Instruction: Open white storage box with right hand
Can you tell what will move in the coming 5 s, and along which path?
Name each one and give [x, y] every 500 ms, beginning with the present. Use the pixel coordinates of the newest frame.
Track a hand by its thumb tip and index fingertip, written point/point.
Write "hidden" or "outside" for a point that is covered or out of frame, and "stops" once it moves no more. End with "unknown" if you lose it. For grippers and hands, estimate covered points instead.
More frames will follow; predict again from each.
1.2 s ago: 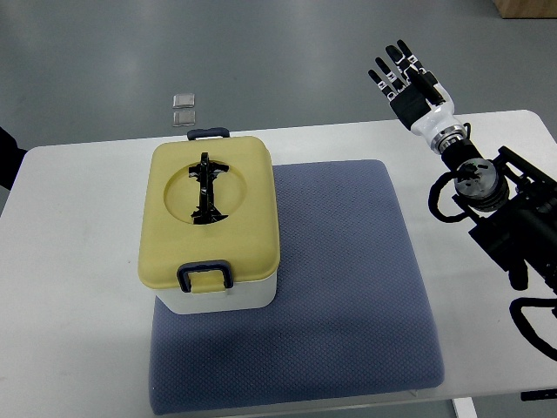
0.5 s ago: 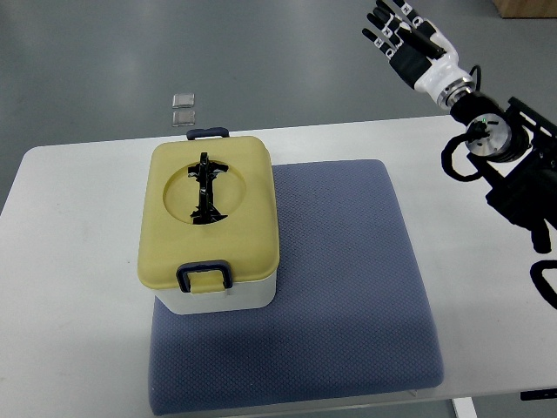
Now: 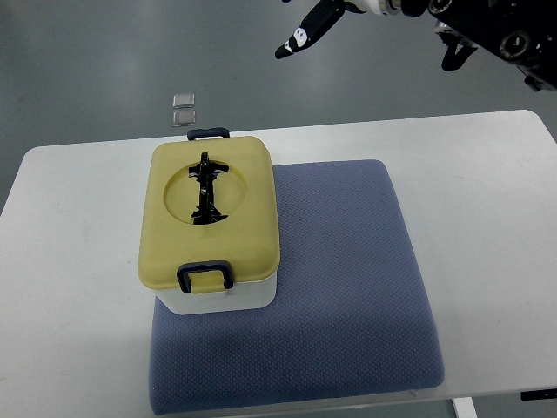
yellow lid with black handle: [210, 212] [210, 212] [210, 212] [210, 212] [210, 212] [211, 209] [219, 175] [296, 134] [384, 160] [384, 196] [346, 215]
right white and black robot hand: [278, 56]/[252, 0] [267, 143]/[192, 96] [258, 176]/[177, 140] [241, 187]/[167, 157] [227, 191]/[170, 172] [223, 180]/[186, 176] [232, 133]/[203, 130] [316, 90]/[289, 83] [404, 125]/[381, 118] [404, 172]/[371, 154] [367, 203]/[315, 165]

